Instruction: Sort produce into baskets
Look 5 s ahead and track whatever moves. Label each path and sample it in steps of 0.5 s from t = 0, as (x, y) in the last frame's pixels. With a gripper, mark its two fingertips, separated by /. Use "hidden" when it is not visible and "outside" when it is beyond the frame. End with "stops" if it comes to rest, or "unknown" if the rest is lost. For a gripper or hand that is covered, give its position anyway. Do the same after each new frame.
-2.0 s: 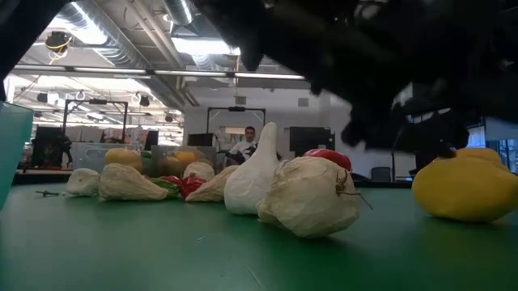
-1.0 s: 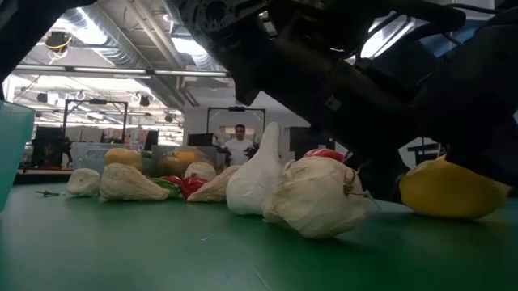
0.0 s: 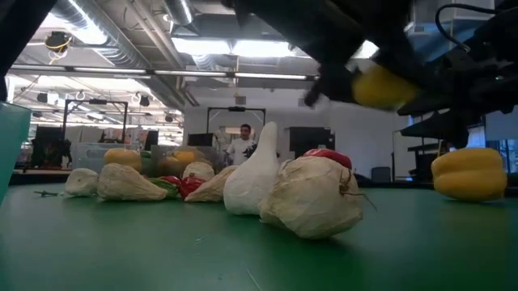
yellow lemon: (384, 88) (256, 50) (202, 110) (194, 128) (185, 147) (180, 158) stops
robot's left gripper: (397, 101)/(430, 77) (261, 65)/(277, 60) (203, 121)/(220, 120) (202, 126)/(221, 127) (250, 99)/(267, 88) (274, 117)/(295, 114) (266, 136)/(288, 133) (271, 156)/(294, 153) (279, 141)/(299, 140) (287, 84)/(303, 67) (228, 18)/outside
robot's right gripper: (401, 113)/(406, 133) (400, 113)/(406, 133) (399, 114)/(406, 133) (398, 115)/(407, 133) (398, 115)/(407, 133) (398, 115)/(407, 133) (398, 114)/(407, 133) (398, 114)/(407, 133) (398, 114)/(407, 133) (383, 91)/(388, 104) (308, 104)/(321, 110)

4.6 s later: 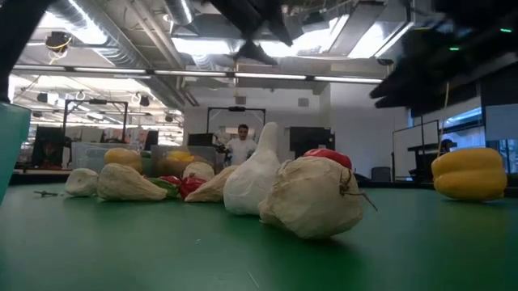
robot's left gripper: (277, 65)/(293, 47) (217, 13)/outside (186, 14)/(200, 1) (186, 15)/(198, 3) (186, 15)/(198, 3) (190, 11)/outside outside outside outside outside outside
robot's right gripper: (372, 91)/(378, 101) (297, 109)/(313, 116) (265, 139)/(282, 143) (271, 167)/(289, 169) (275, 175)/(286, 177) (272, 164)/(278, 166) (262, 49)/(266, 58) outside outside outside outside

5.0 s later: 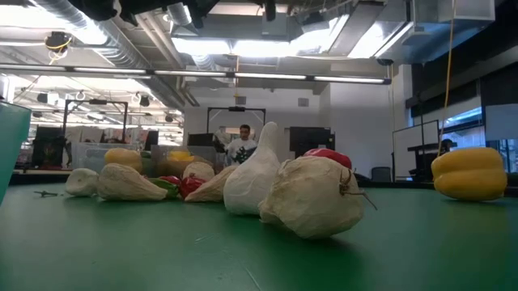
yellow lemon: hidden hidden hidden hidden (200, 91) (197, 140) (197, 152) stops
robot's left gripper: outside outside outside outside (201, 94)/(211, 86) (194, 137)/(209, 132) (210, 109)/(224, 98) (215, 71)/(227, 54) stops
robot's right gripper: outside outside outside outside/(233, 9) (244, 33)/(254, 48) (246, 33)/(255, 48) (347, 34)/(343, 55) (455, 83)/(445, 99) (460, 113)/(446, 124) (480, 164)/(461, 167) (461, 174)/(454, 175)

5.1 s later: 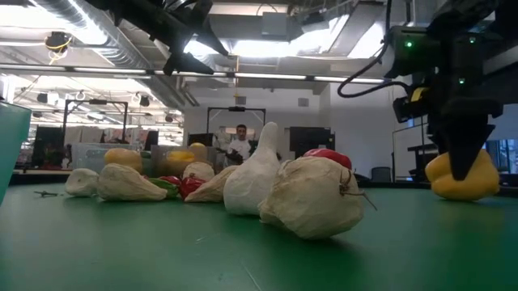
yellow bell pepper: (463, 174) (361, 118) (250, 79) (158, 17) (136, 18) (157, 79) (170, 52) (206, 18) (219, 16) (221, 15) (221, 9)
robot's left gripper: (214, 73)/(227, 54) (211, 67)/(223, 48) (195, 39)/(206, 18) (171, 5)/outside (165, 3)/outside outside (151, 37)/(163, 17) (176, 30)/(184, 5) (207, 23)/outside (209, 26)/(211, 1) (212, 19)/outside
robot's right gripper: (460, 174)/(454, 175) (343, 95)/(350, 108) (240, 63)/(250, 79) outside/(150, 4) outside/(134, 16) (150, 61)/(162, 77) (168, 35)/(177, 54) (206, 6)/(212, 25) outside/(218, 15) outside/(219, 10) outside/(217, 1)

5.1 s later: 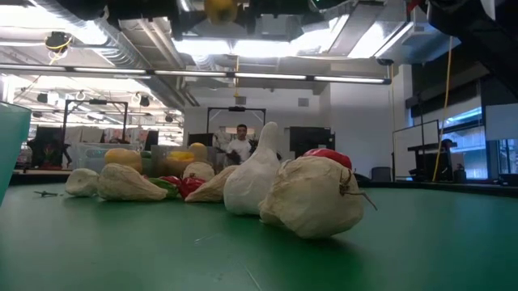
yellow bell pepper: (221, 7) (222, 9) (222, 11) (221, 16) (220, 20) (210, 46) (172, 97) (128, 125) (118, 129) (120, 142) (124, 141)
orange-yellow bell pepper: (123, 161) (123, 161) (123, 161) (123, 161) (123, 161) (123, 161) (123, 161) (123, 161) (123, 161) (133, 162) (139, 162)
clear plastic basket: (108, 160) (108, 160) (108, 160) (108, 160) (108, 160) (108, 160) (108, 160) (108, 160) (108, 160) (117, 160) (122, 161)
robot's left gripper: (213, 16)/outside (216, 16)/outside (219, 18)/outside (219, 20)/outside (215, 24)/(218, 4) (210, 33)/(215, 15) (167, 98)/(185, 90) (123, 115)/(147, 115) (106, 118)/(133, 118) (109, 138)/(136, 139) (117, 135)/(143, 137)
robot's right gripper: outside outside outside outside/(218, 13) (222, 1)/(224, 26) (235, 31)/(239, 50) (249, 48)/(253, 65) (249, 47)/(252, 65) (249, 43)/(251, 63) (251, 43)/(252, 63) (251, 38)/(250, 59)

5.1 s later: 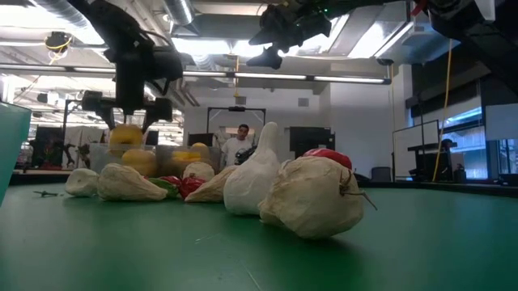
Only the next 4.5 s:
yellow bell pepper: (125, 140) (132, 143) (132, 143) (127, 146) (124, 147) (124, 148) (127, 148) (134, 145) (134, 152) (134, 158)
robot's left gripper: (117, 132)/(143, 134) (125, 137)/(153, 138) (127, 134)/(158, 135) (140, 120)/(170, 115) (124, 121)/(160, 117) (125, 131)/(160, 127) (121, 139)/(155, 139) (133, 132)/(164, 130) (135, 125)/(167, 119) (130, 147)/(163, 148)
robot's right gripper: (251, 37)/(250, 59) (251, 37)/(250, 58) (252, 37)/(250, 58) (255, 26)/(249, 52) stops

